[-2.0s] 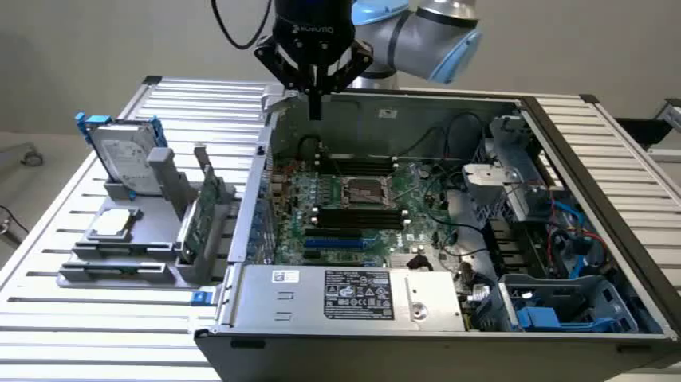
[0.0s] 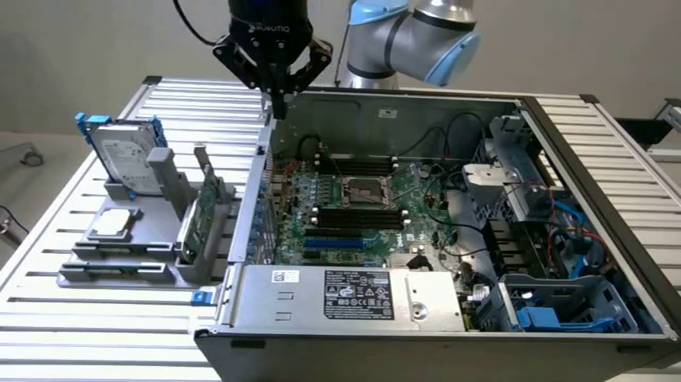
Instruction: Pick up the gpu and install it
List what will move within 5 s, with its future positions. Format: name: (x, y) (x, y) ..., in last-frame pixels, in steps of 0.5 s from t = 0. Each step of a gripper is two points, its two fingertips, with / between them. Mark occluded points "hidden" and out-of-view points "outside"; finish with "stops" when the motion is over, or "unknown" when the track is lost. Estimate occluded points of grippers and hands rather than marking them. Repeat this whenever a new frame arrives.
gripper: (281, 115)/(281, 115) (263, 115)/(262, 115) (245, 115)/(244, 115) (227, 116)/(226, 115) (209, 116)/(208, 116) (191, 117)/(191, 117) (176, 118)/(176, 118) (175, 118)/(175, 118) (175, 118)/(175, 118) (175, 118)/(175, 118) (181, 119)/(168, 118)

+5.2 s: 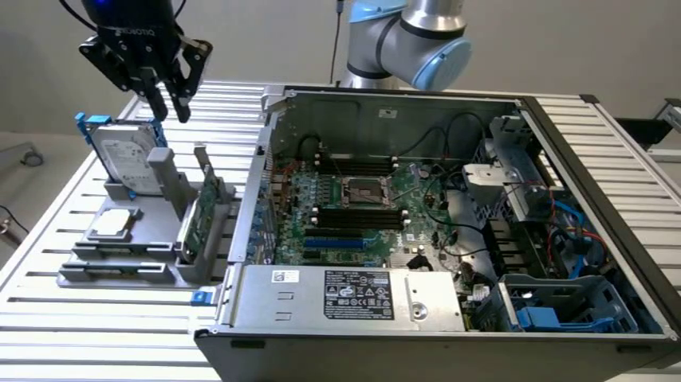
gripper: (182, 119)/(167, 118) (184, 125)/(163, 124) (182, 135)/(161, 133) (183, 142)/(162, 141) (184, 148)/(163, 147) (186, 153)/(165, 153) (187, 159)/(166, 158) (188, 164)/(168, 163) (189, 168)/(169, 168) (191, 173)/(171, 173) (192, 177)/(172, 178)

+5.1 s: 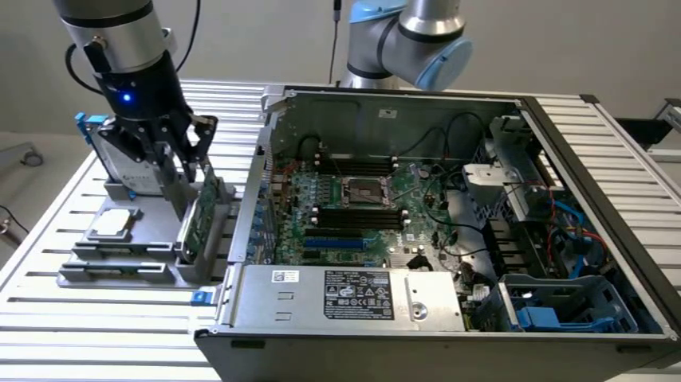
gripper: (192, 178)/(173, 179) (194, 183)/(174, 184) (195, 187)/(176, 188) (197, 191)/(178, 193) (198, 196)/(179, 197) (199, 199)/(181, 200) (200, 199)/(181, 201) (199, 199)/(181, 200) (200, 201)/(181, 202) (200, 204)/(181, 205) (202, 208)/(183, 208)

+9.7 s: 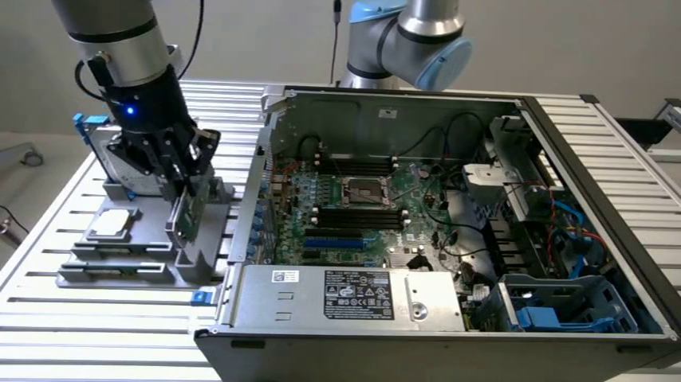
green graphics card: (191, 198) (192, 189) (192, 179) (193, 169) (206, 158) (220, 148) (233, 138) (247, 127) (263, 127) (283, 134) (303, 142)
gripper: (194, 192)/(181, 192) (189, 180)/(177, 181) (188, 168)/(175, 169) (198, 156)/(185, 156) (209, 142)/(196, 142) (219, 127)/(205, 127) (231, 111)/(216, 111) (250, 105)/(235, 106) (271, 107)/(256, 107) (292, 113)/(277, 113) (311, 119)/(297, 120)

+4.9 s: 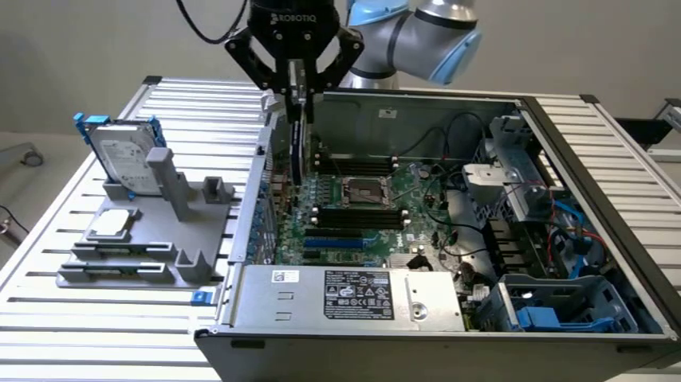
green graphics card: (299, 140) (320, 148) (340, 154) (359, 160) (376, 164) (380, 164) stops
gripper: (307, 118)/(293, 118) (327, 125)/(313, 125) (346, 130)/(332, 131) (364, 136)/(351, 137) (381, 142)/(368, 142) stops

